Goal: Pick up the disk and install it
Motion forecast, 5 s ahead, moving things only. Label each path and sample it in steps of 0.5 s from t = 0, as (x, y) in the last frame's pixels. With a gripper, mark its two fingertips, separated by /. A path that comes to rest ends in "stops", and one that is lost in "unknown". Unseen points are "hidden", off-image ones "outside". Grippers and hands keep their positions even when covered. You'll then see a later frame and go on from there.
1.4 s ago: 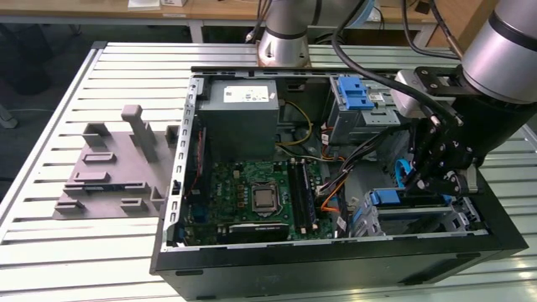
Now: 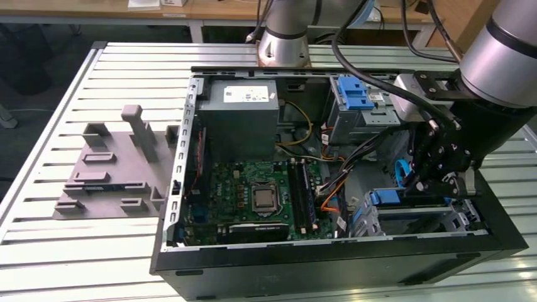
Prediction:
gripper: (411, 187)/(412, 191) (411, 187)/(412, 191) (410, 187)/(412, 191) (410, 187)/(412, 191) (409, 185)/(413, 193) (410, 185)/(413, 193) (409, 182)/(415, 195) (411, 180)/(416, 193) (413, 177)/(419, 190) (416, 175)/(421, 187) (418, 180)/(418, 181)

